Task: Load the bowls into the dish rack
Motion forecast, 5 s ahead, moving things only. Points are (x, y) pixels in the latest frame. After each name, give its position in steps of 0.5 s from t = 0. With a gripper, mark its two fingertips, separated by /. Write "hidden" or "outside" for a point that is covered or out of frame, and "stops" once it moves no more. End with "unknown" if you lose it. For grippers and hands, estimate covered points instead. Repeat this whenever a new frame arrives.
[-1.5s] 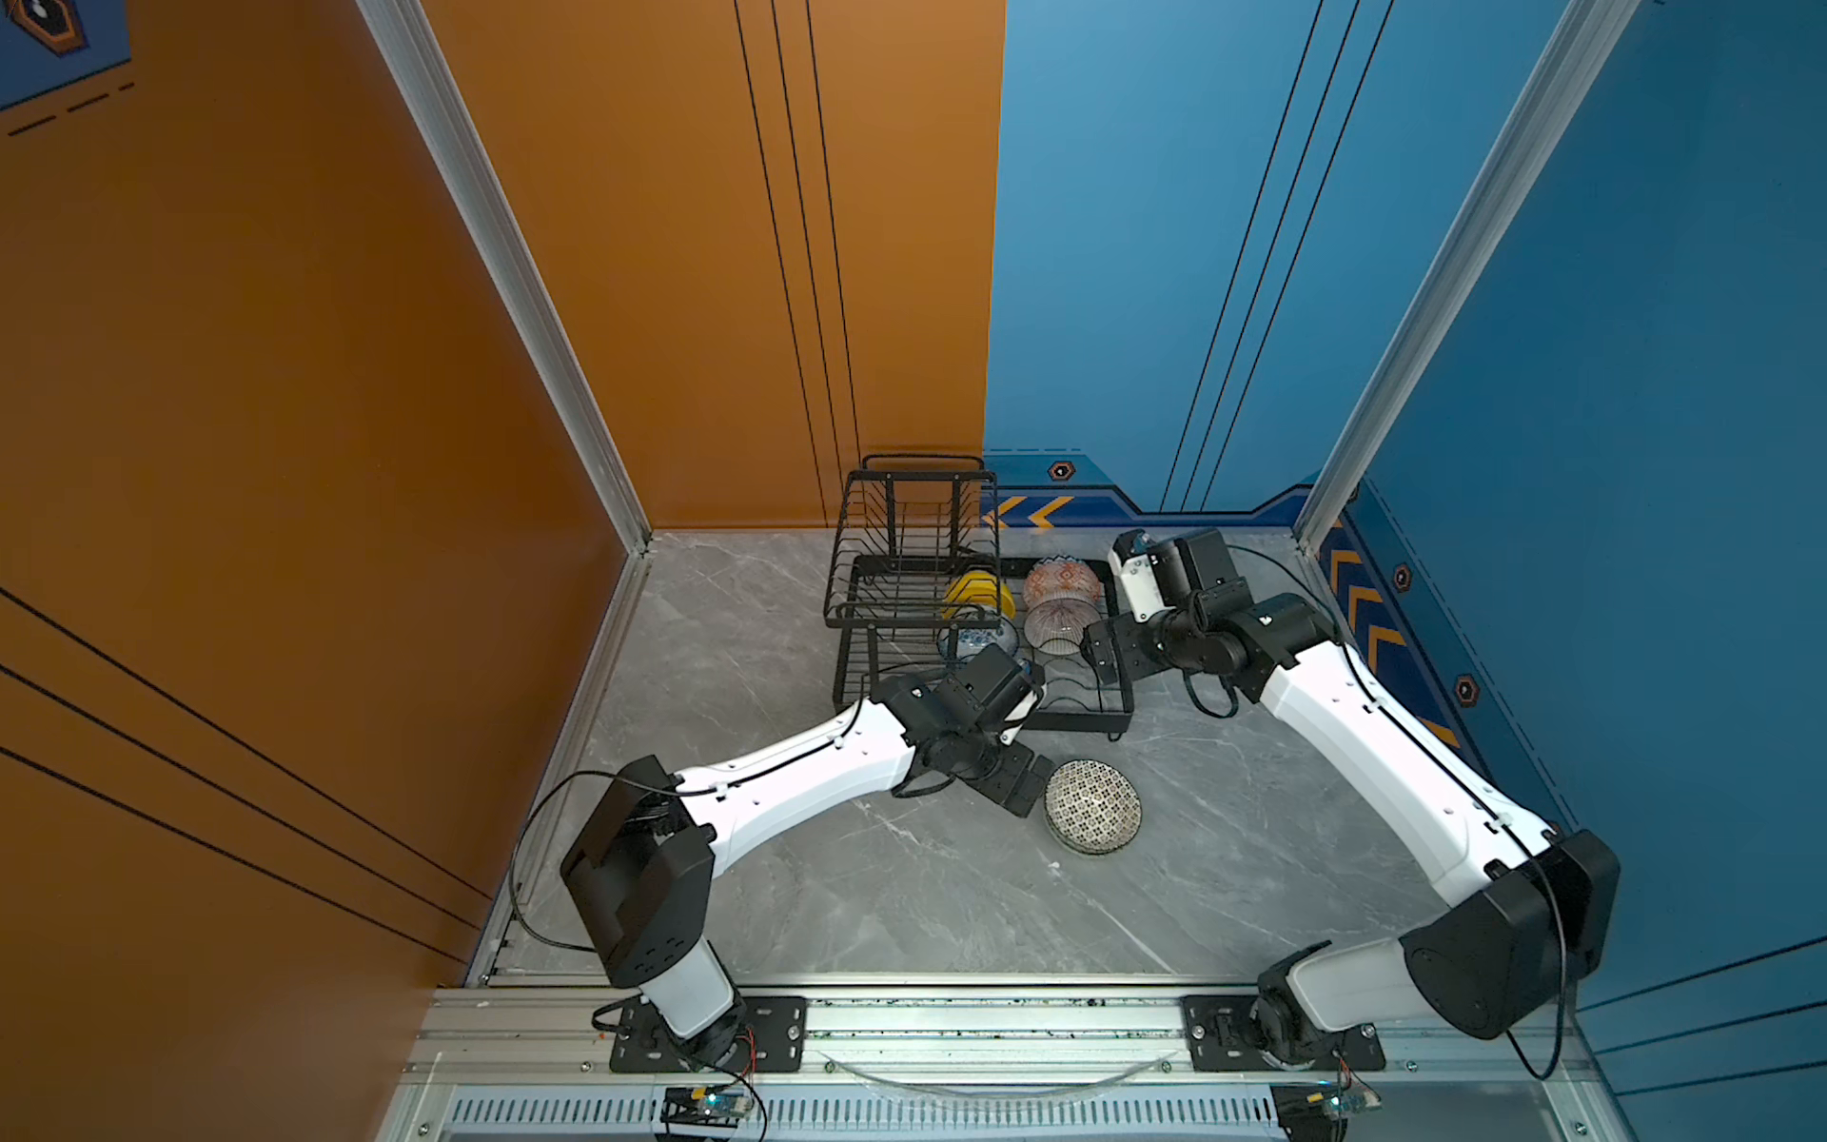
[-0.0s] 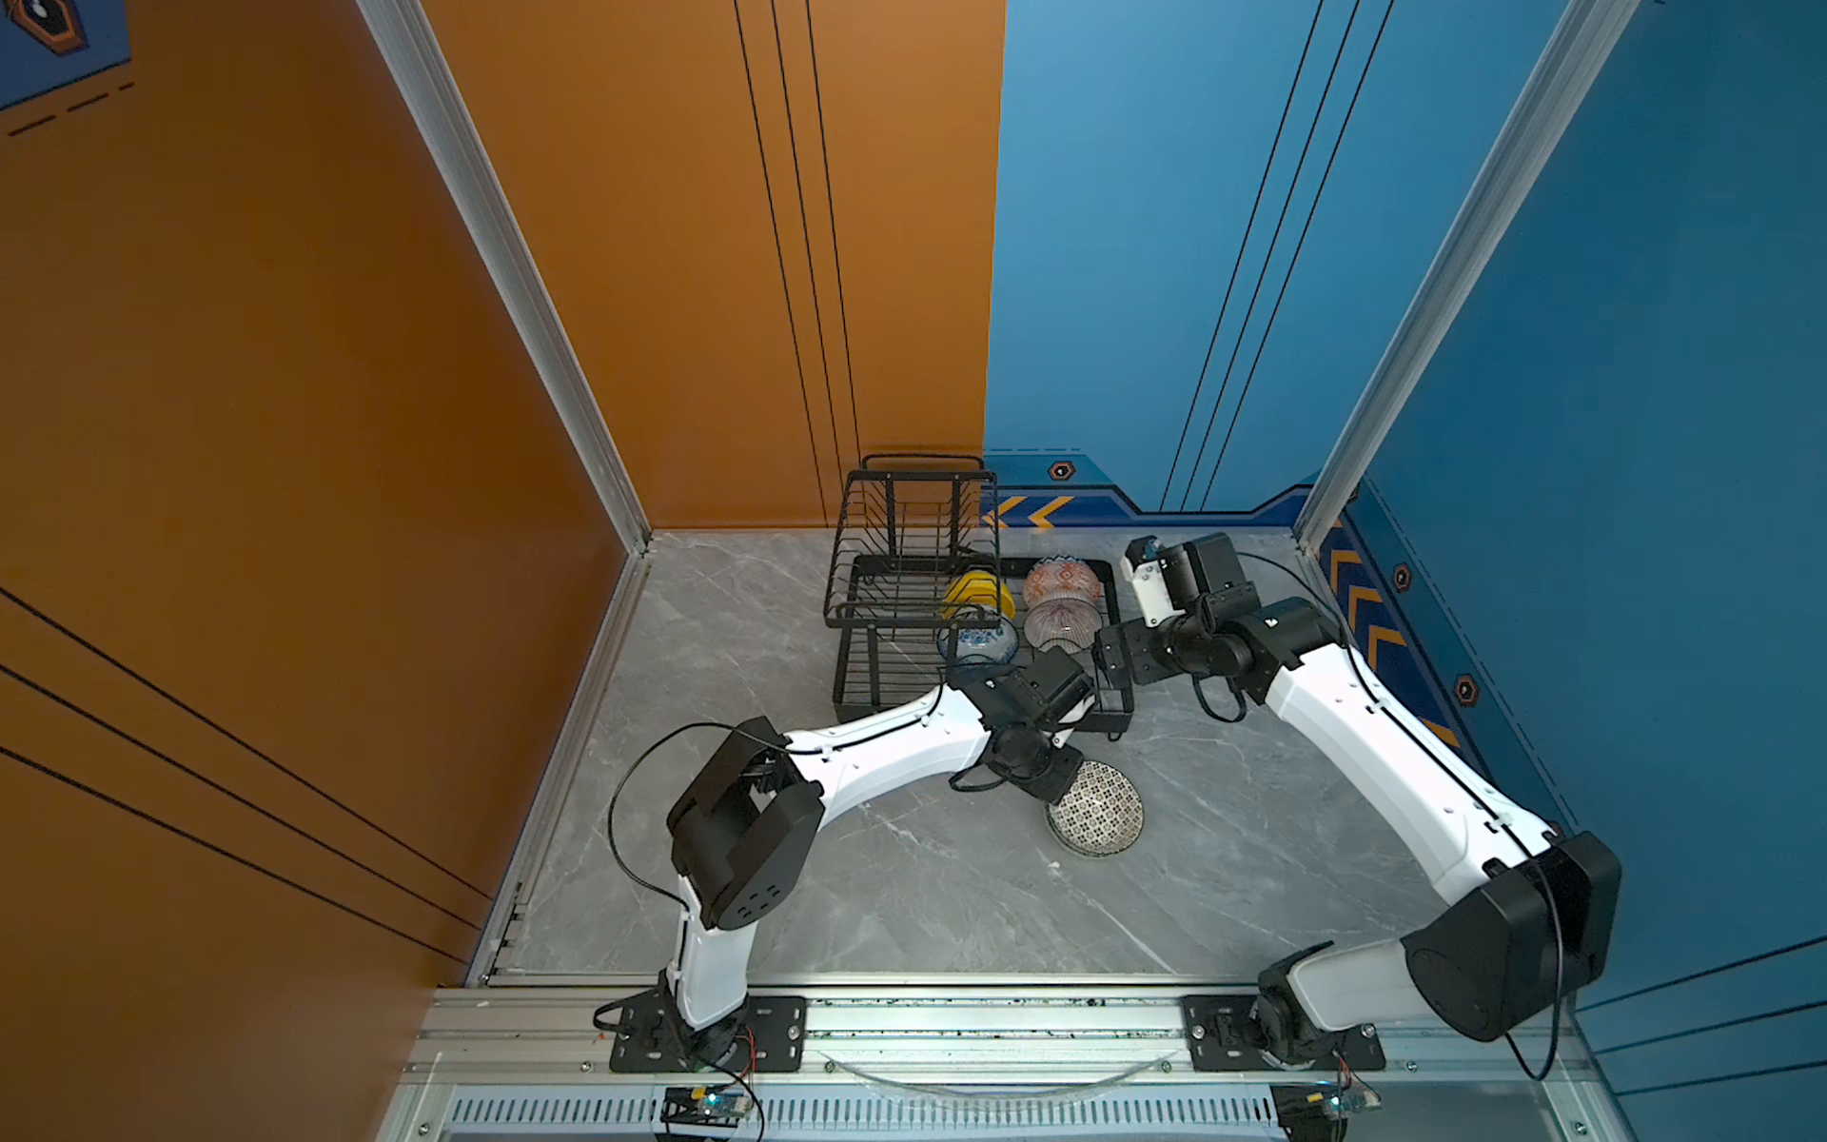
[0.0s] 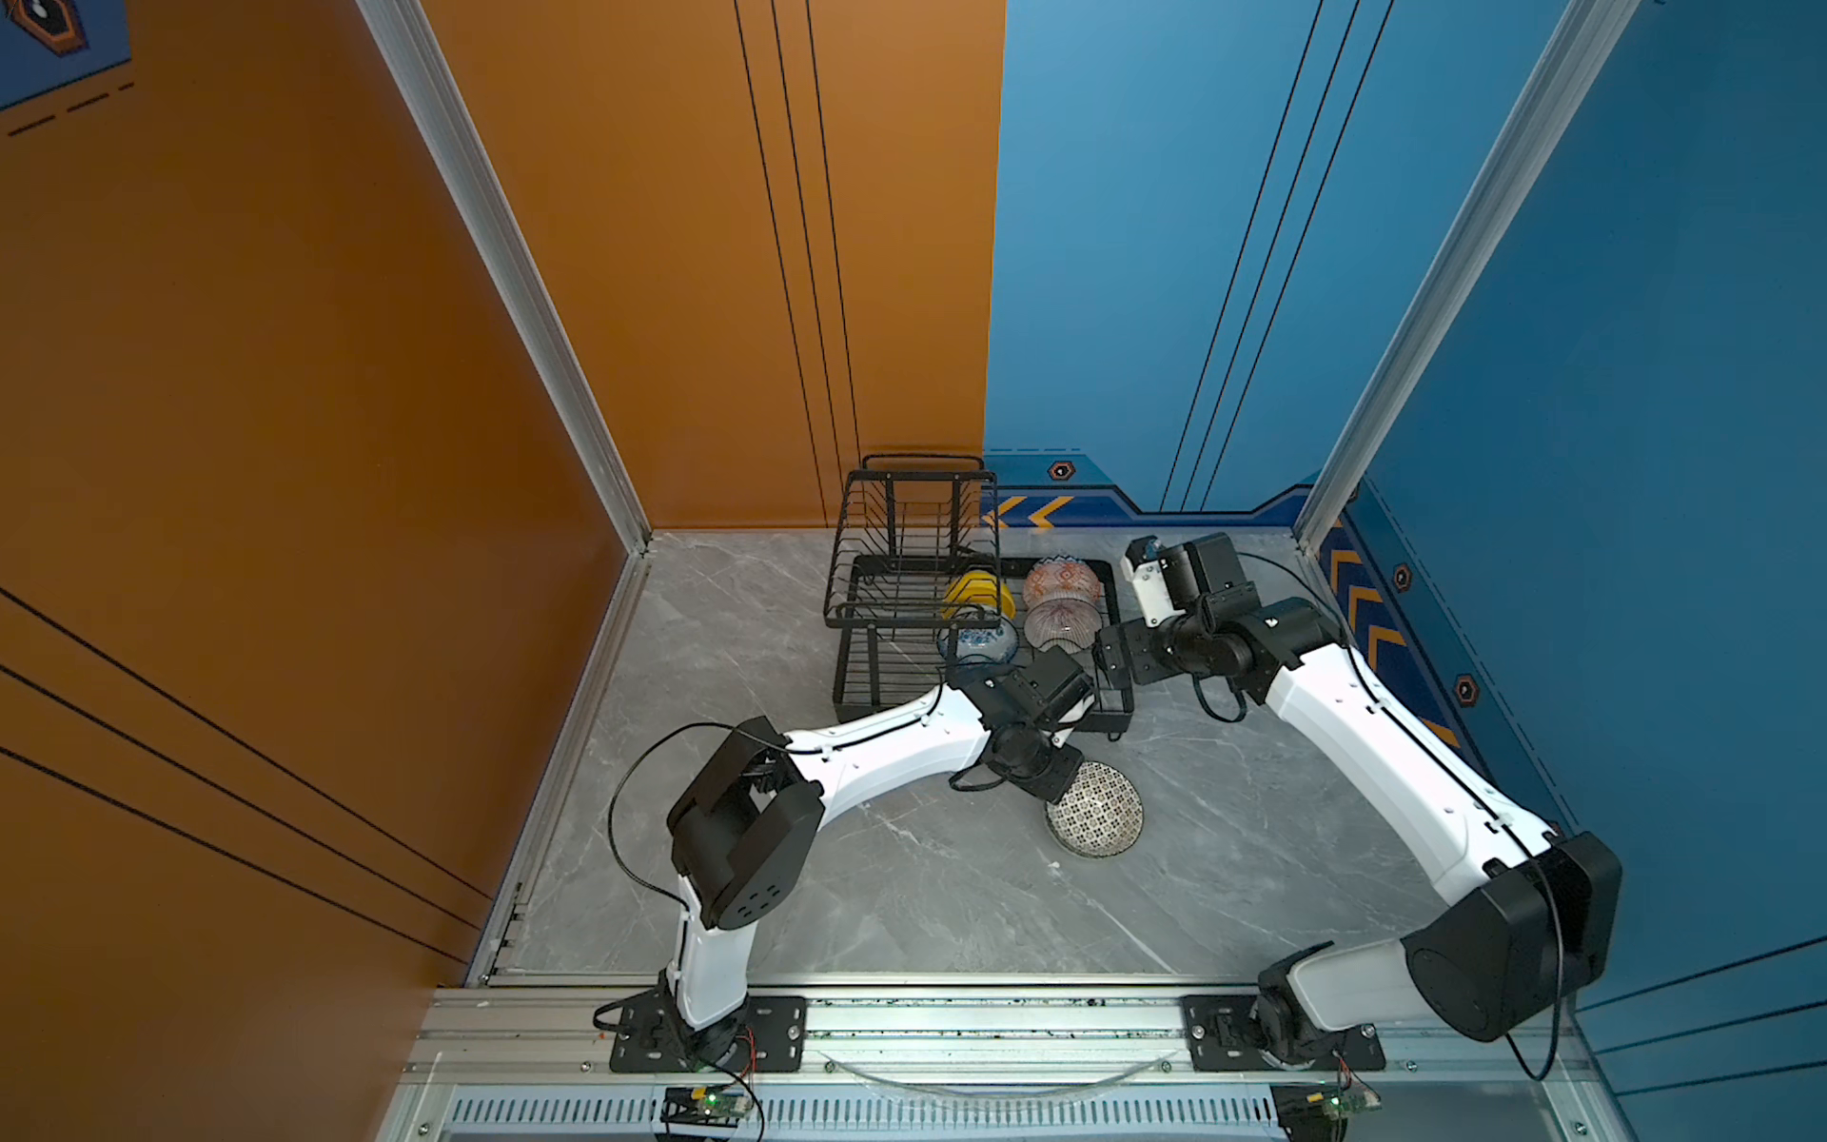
brown and white patterned bowl: (1093, 808) (1083, 804) (1073, 800) (1070, 799) (1070, 799) (1070, 799) (1073, 788) (1070, 750) (1049, 699) (1028, 666) (1026, 667)
robot's left gripper: (1056, 784)/(1060, 786) (1055, 777)/(1057, 778) (1040, 769)/(1041, 770) (1032, 763)/(1049, 774) (1033, 772)/(1047, 780) (1037, 777)/(1040, 779) (1034, 772)/(1038, 774) (1034, 726)/(1037, 728) (1002, 675)/(1006, 676) (979, 645)/(983, 646) (980, 650)/(984, 651)
robot's right gripper: (1099, 654)/(1172, 634) (1100, 654)/(1172, 634) (1103, 658)/(1174, 637) (1104, 657)/(1177, 637) (1107, 660)/(1180, 640) (1108, 659)/(1181, 639) (1109, 659)/(1182, 639) (1137, 640)/(1213, 628) (1105, 646)/(1176, 636) (1049, 666)/(1101, 660) (1044, 657)/(1071, 656)

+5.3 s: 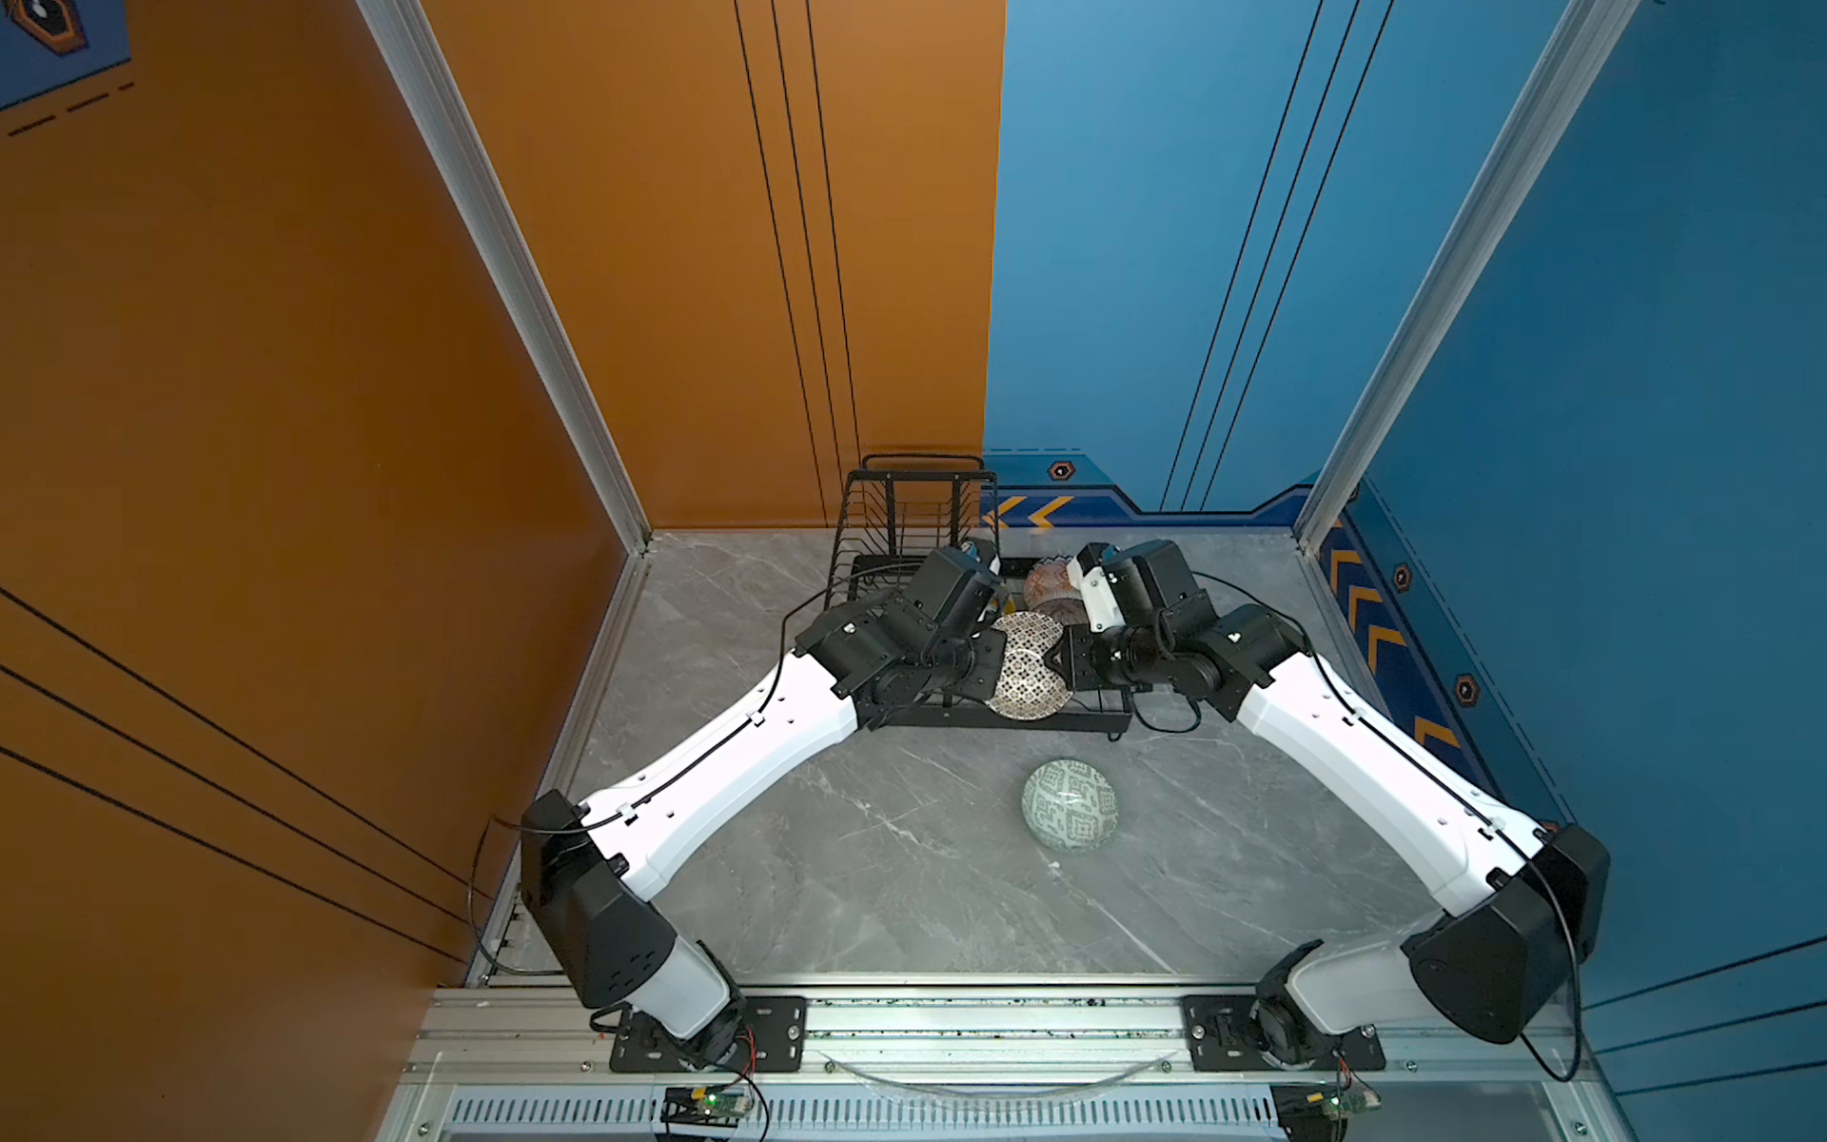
brown and white patterned bowl: (1028, 665) (1036, 662) (1065, 654) (1064, 690) (1060, 679) (1047, 672) (1027, 669) (1016, 664) stops
robot's left gripper: (981, 649)/(985, 650) (951, 641)/(1006, 657) (912, 644)/(987, 668) stops
robot's right gripper: (1051, 659)/(1061, 658) (1069, 658)/(1072, 658) (1102, 632)/(1105, 631) (1091, 649)/(1093, 647) (1086, 627)/(1087, 625) (1080, 630)/(1081, 627) (1055, 621)/(1056, 618) (1042, 618)/(1043, 616) stops

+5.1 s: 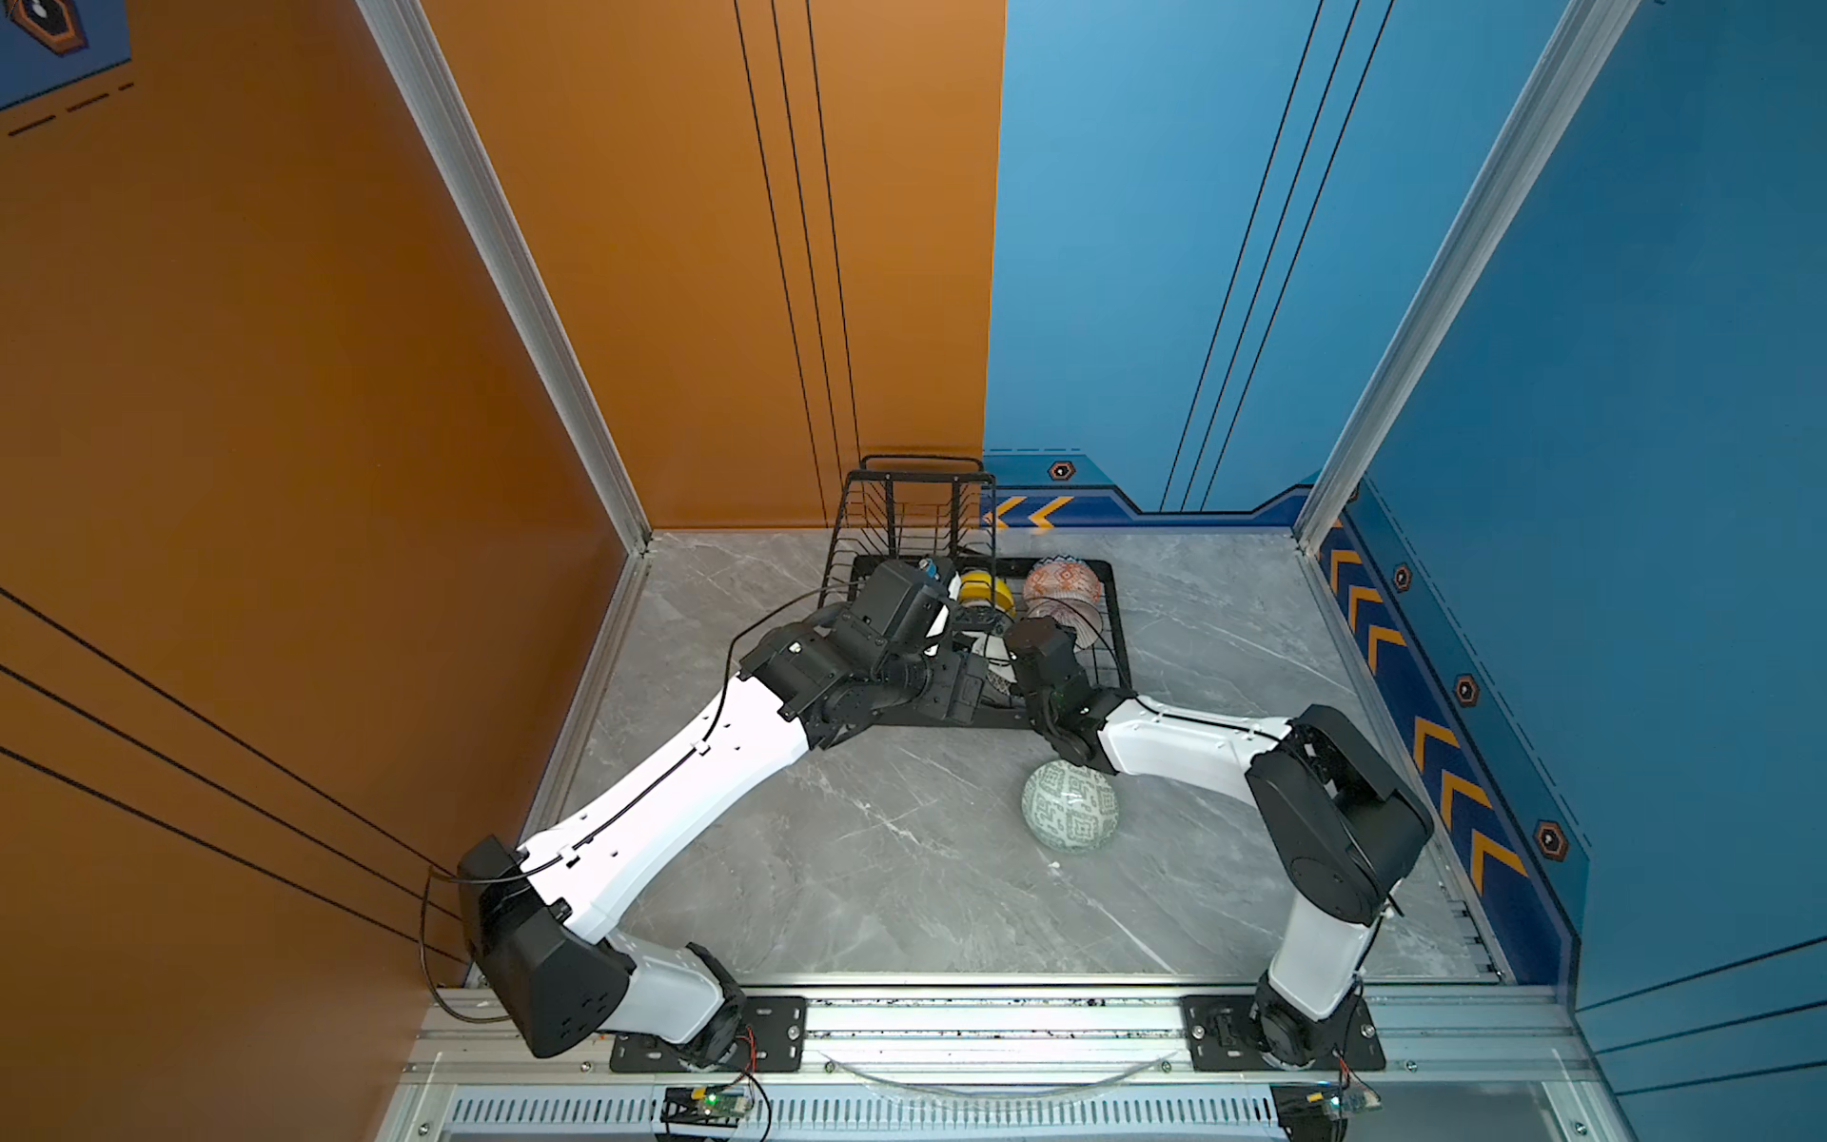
robot's right gripper: (1033, 626)/(1033, 623) (1029, 631)/(1030, 629) (1038, 630)/(1039, 627) (1043, 626)/(1044, 624) (1023, 628)/(1025, 626) (1011, 628)/(1013, 625) (1005, 626)/(1007, 624) (995, 634)/(997, 632) (994, 643)/(996, 641) (995, 655)/(1001, 647) (992, 661)/(1012, 636)

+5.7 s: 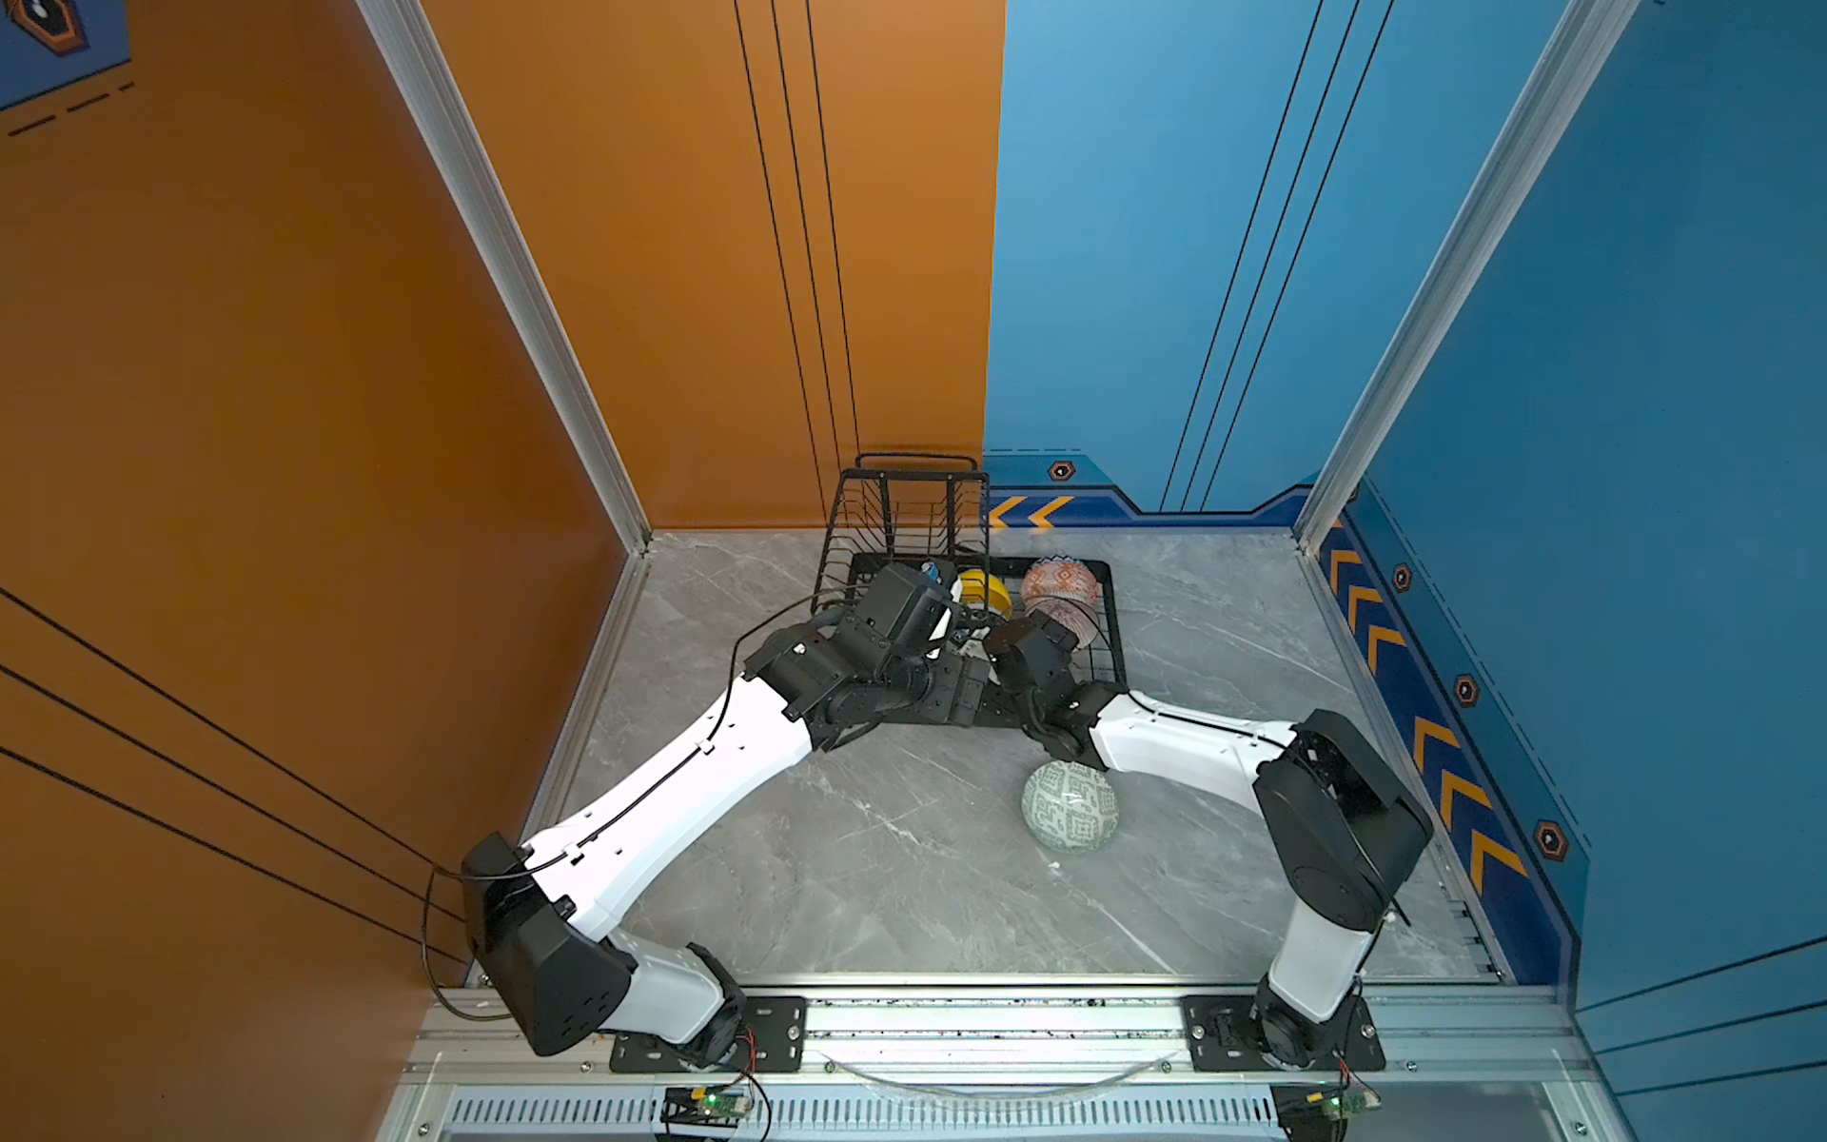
green patterned bowl: (1070, 805) (1070, 805) (1070, 805) (1070, 805) (1070, 805) (1070, 805) (1074, 807) (1079, 815) (1074, 822) (1065, 785) (1065, 726)
robot's left gripper: (911, 662)/(984, 686) (908, 661)/(982, 685) (899, 669)/(974, 695) (924, 750)/(997, 780) (980, 786)/(1040, 806) (1009, 811)/(1045, 823) (1032, 814)/(1050, 819) (1036, 814)/(1041, 815) (1038, 811)/(1041, 812) (1015, 781)/(1018, 782) (1013, 708)/(1017, 709)
robot's right gripper: (992, 672)/(1034, 618) (1019, 687)/(1060, 630) (1073, 692)/(1132, 638) (1121, 686)/(1198, 653) (1112, 693)/(1189, 670) (1105, 693)/(1179, 671) (1109, 692)/(1183, 670) (1111, 691)/(1185, 670) (1113, 690)/(1187, 669) (1118, 686)/(1193, 666) (1104, 705)/(1171, 684)

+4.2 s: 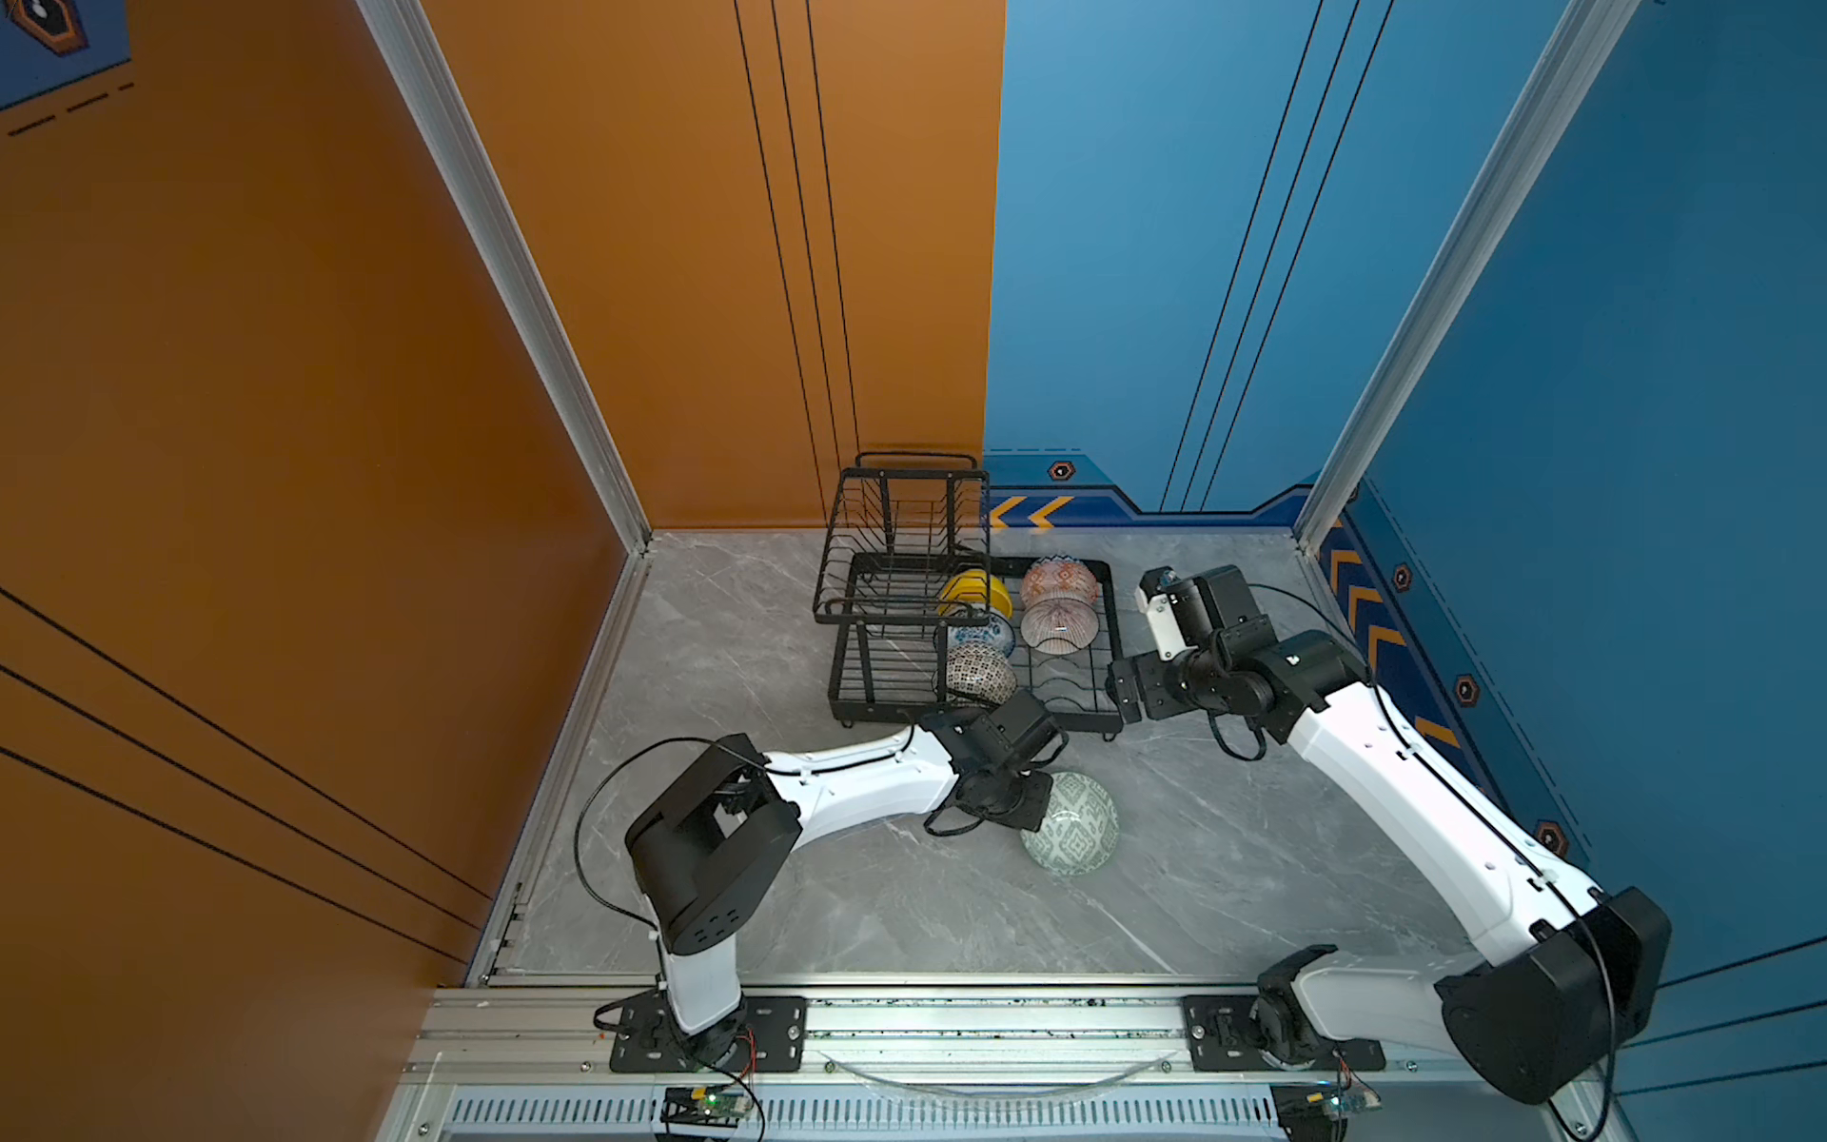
green patterned bowl: (1068, 822) (1062, 761) (1067, 703) (1065, 697) (1072, 691) (1082, 679) (1072, 659) (1068, 644) (1061, 650) stops
robot's left gripper: (1028, 809)/(1031, 810) (1014, 749)/(1018, 750) (1016, 687)/(1020, 688) (1018, 681)/(1021, 681) (1019, 678)/(1025, 680) (924, 650)/(1001, 669) (902, 656)/(978, 673) stops
robot's right gripper: (1113, 687)/(1188, 667) (1120, 689)/(1194, 669) (1087, 718)/(1144, 699) (1094, 696)/(1119, 691) (1105, 684)/(1108, 683) (1126, 658)/(1129, 657) (1106, 638)/(1109, 636) (1097, 607)/(1098, 604) (1075, 622)/(1076, 620) stops

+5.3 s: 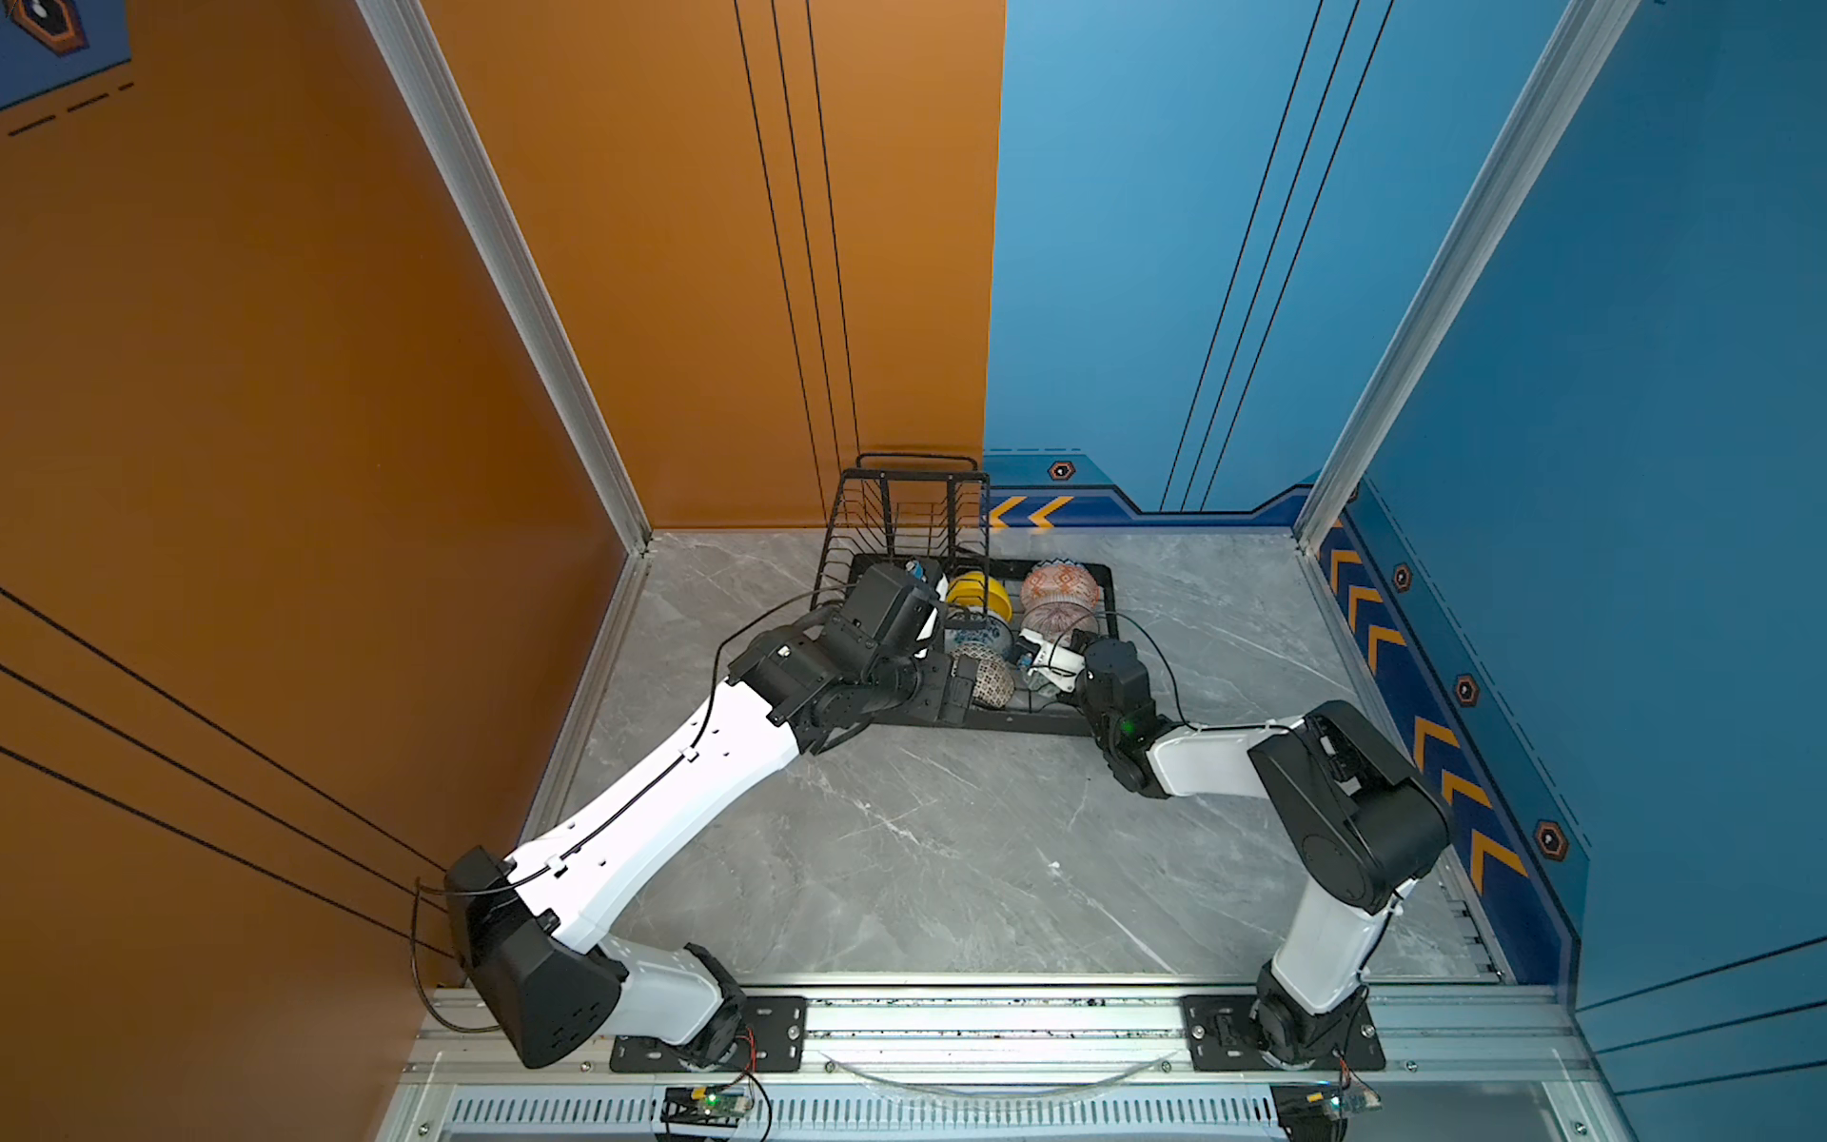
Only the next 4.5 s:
robot's left gripper: (897, 662)/(972, 683) (896, 661)/(971, 681) (894, 659)/(970, 680) (894, 659)/(970, 680) (892, 657)/(967, 679) (749, 641)/(835, 649) (658, 739)/(734, 721) (692, 715)/(761, 704) (709, 693)/(777, 687) (709, 693)/(777, 687)
robot's right gripper: (1075, 636)/(1077, 634) (1062, 640)/(1067, 631) (1050, 651)/(1062, 628) (1045, 664)/(1071, 618) (1057, 644)/(1103, 590) (1165, 604)/(1250, 579) (1218, 699)/(1298, 715) (1202, 691)/(1275, 706) stops

